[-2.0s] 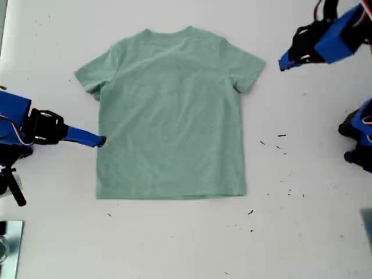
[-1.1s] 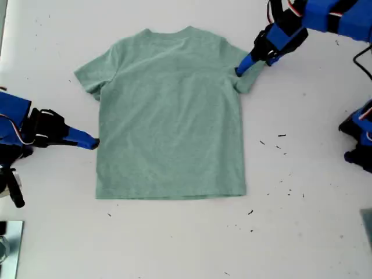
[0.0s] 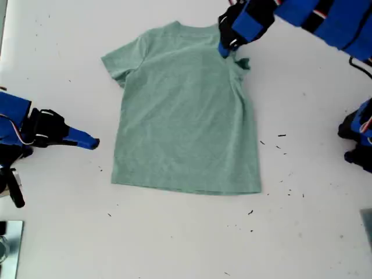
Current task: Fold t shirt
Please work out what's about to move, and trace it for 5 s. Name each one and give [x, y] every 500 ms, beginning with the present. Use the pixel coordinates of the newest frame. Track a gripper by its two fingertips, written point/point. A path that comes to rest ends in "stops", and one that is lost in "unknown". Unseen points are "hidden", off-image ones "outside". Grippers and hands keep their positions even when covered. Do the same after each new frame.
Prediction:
green t-shirt: [183, 109] [181, 111] [181, 111] [181, 111] [181, 111] [181, 111] [181, 111] [180, 111] [179, 111] [186, 118] [186, 119]
robot's left gripper: [94, 148]/[94, 148] [94, 148]/[94, 148] [94, 148]/[94, 148] [94, 148]/[95, 148] [100, 121]/[100, 121] [95, 42]/[113, 39] [103, 56]/[121, 54] [112, 73]/[119, 72] [124, 34]/[124, 34] [195, 75]/[196, 75] [154, 36]/[167, 36]
robot's right gripper: [228, 49]/[227, 49] [191, 65]/[190, 65] [218, 65]/[205, 69] [297, 116]/[295, 117] [293, 124]/[291, 125] stops

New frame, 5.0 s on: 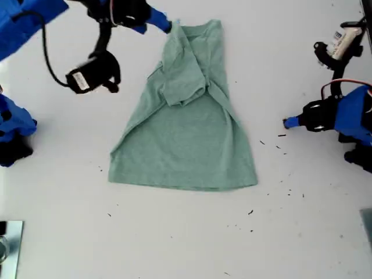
green t-shirt: [186, 119] [186, 119] [186, 119] [191, 121] [196, 124] [201, 125] [197, 123] [193, 120] stops
robot's left gripper: [154, 36]/[167, 36] [100, 104]/[100, 104] [102, 115]/[102, 115] [102, 115]/[102, 115] [102, 115]/[102, 115] [102, 115]/[102, 115] [102, 115]/[102, 115] [102, 115]/[102, 115] [102, 115]/[102, 115] [99, 140]/[99, 140] [120, 167]/[140, 173]
robot's right gripper: [291, 123]/[289, 123] [291, 123]/[289, 123] [294, 127]/[271, 133] [263, 149]/[241, 158] [263, 156]/[262, 157] [264, 152]/[263, 152] [204, 157]/[199, 159] [231, 152]/[220, 160] [292, 133]/[291, 133] stops

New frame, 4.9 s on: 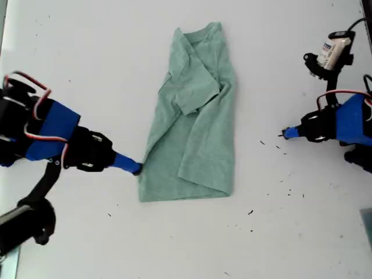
green t-shirt: [192, 120] [192, 120] [179, 121] [180, 120] [185, 118] [188, 117] [188, 117] [188, 117] [188, 119] [187, 128] [186, 137]
robot's left gripper: [111, 164]/[130, 169] [132, 174]/[151, 180] [122, 168]/[122, 168] [165, 176]/[165, 176] [187, 177]/[202, 188] [140, 137]/[151, 141] [96, 143]/[96, 142] [124, 152]/[138, 156] [151, 169]/[172, 178] [154, 171]/[171, 179] [165, 181]/[166, 182]
robot's right gripper: [290, 133]/[289, 133] [289, 133]/[288, 133] [289, 133]/[288, 133] [289, 133]/[288, 133] [289, 133]/[288, 133] [289, 133]/[288, 133] [289, 133]/[288, 133] [275, 137]/[260, 142] [223, 162]/[201, 170] [207, 176]/[189, 181] [207, 185]/[205, 186]

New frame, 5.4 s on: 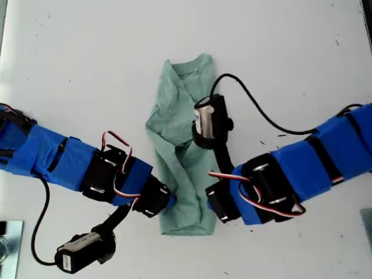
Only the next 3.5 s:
green t-shirt: [185, 144] [185, 143] [185, 108] [180, 94] [176, 79] [174, 74] stops
robot's left gripper: [167, 202]/[168, 202] [169, 200]/[169, 200] [177, 117]/[178, 118] [165, 64]/[180, 63] [159, 54]/[176, 54] [146, 54]/[164, 58] [98, 62]/[111, 62] [97, 131]/[98, 130]
robot's right gripper: [219, 201]/[218, 201] [215, 192]/[213, 193] [212, 112]/[211, 113] [218, 59]/[193, 60] [237, 53]/[215, 52] [253, 60]/[235, 59] [264, 75]/[248, 75] [290, 124]/[286, 124]

